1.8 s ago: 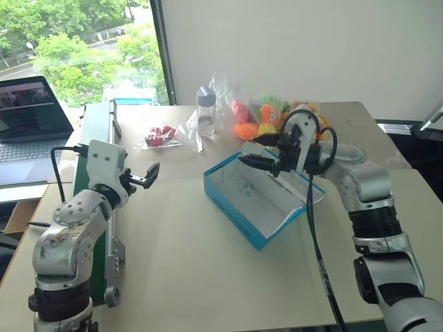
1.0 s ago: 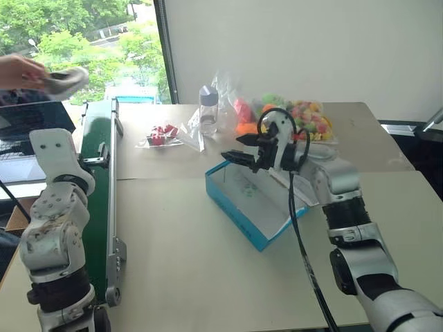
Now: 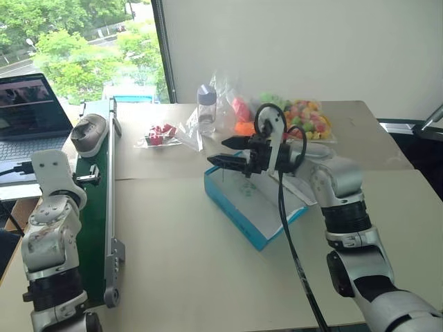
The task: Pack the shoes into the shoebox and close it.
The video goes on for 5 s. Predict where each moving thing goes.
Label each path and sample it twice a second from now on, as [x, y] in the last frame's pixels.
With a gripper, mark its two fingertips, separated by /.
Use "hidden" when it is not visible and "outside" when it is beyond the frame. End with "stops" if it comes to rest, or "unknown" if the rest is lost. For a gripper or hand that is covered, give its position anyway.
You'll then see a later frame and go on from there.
grey shoe with white sole: [89, 135] [87, 157] [96, 156] [148, 112] [207, 101] [224, 106] [244, 98] [254, 155] [262, 185] [252, 196] [252, 196]
left gripper: [63, 167]/[95, 165] [66, 179]/[98, 177] [80, 172]/[109, 171] [132, 133]/[156, 132] [186, 122]/[212, 124] [202, 127]/[227, 131] [195, 135]/[221, 144] [192, 149]/[218, 161] [191, 151]/[217, 165] [190, 150]/[217, 163] [155, 144]/[184, 153]
right gripper: [206, 158]/[221, 142] [209, 159]/[224, 142] [211, 153]/[226, 137] [225, 110]/[236, 105] [238, 72]/[243, 82] [238, 81]/[243, 89] [253, 82]/[258, 85] [250, 138]/[257, 134] [251, 171]/[260, 165] [239, 185]/[248, 178] [225, 156]/[237, 143]

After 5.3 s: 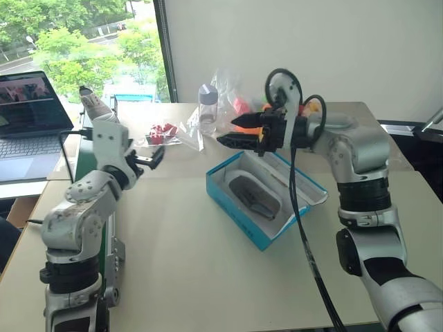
grey shoe with white sole: [99, 111] [97, 128] [93, 147] [93, 160] [114, 146] [186, 94] [215, 82] [214, 82] [217, 83] [224, 86] [237, 114]
left gripper: [134, 140]/[164, 147] [83, 156]/[114, 154] [74, 163]/[111, 158] [71, 172]/[109, 169] [93, 161]/[125, 160] [172, 106]/[187, 113] [201, 96]/[215, 103] [200, 95]/[214, 102] [204, 96]/[217, 104] [212, 98]/[225, 106] [205, 133]/[220, 145]
right gripper: [216, 139]/[230, 122] [197, 159]/[208, 137] [195, 164]/[205, 142] [195, 167]/[205, 144] [198, 148]/[208, 130] [213, 71]/[218, 78] [221, 70]/[226, 78] [225, 77]/[230, 82] [218, 79]/[224, 86] [218, 89]/[224, 93] [233, 117]/[240, 117]

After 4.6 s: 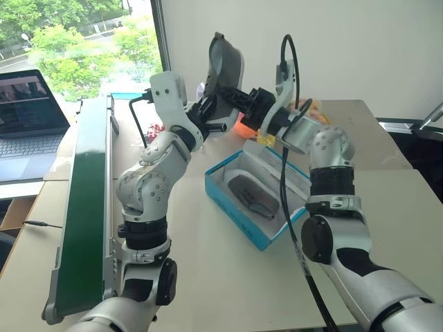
grey shoe with white sole: [253, 195] [253, 195] [253, 195] [255, 193] [257, 191] [261, 190] [261, 191] [257, 190] stops
grey shoe with white sole: [224, 85] [241, 122] [253, 168] [253, 193] [250, 195] [251, 195] [253, 194] [249, 194] stops
blue shoebox with hinged lid: [260, 196] [260, 196] [260, 196] [261, 194] [263, 191] [266, 190] [268, 190] [265, 190] [263, 189] [263, 185] [263, 181]
left gripper: [212, 98]/[225, 106] [204, 142]/[219, 155] [199, 168]/[212, 186] [197, 173]/[209, 192] [198, 174]/[209, 193] [203, 175]/[213, 195] [214, 170]/[222, 191] [218, 163]/[226, 184] [211, 159]/[219, 181] [201, 154]/[210, 175] [191, 149]/[201, 169]
right gripper: [217, 91]/[223, 94] [237, 124]/[244, 123] [251, 168]/[258, 162] [251, 191]/[259, 184] [248, 192]/[258, 179] [277, 188]/[287, 175] [322, 201]/[328, 199] [320, 217]/[325, 217] [310, 198]/[314, 198] [304, 182]/[308, 181] [298, 165]/[302, 164]

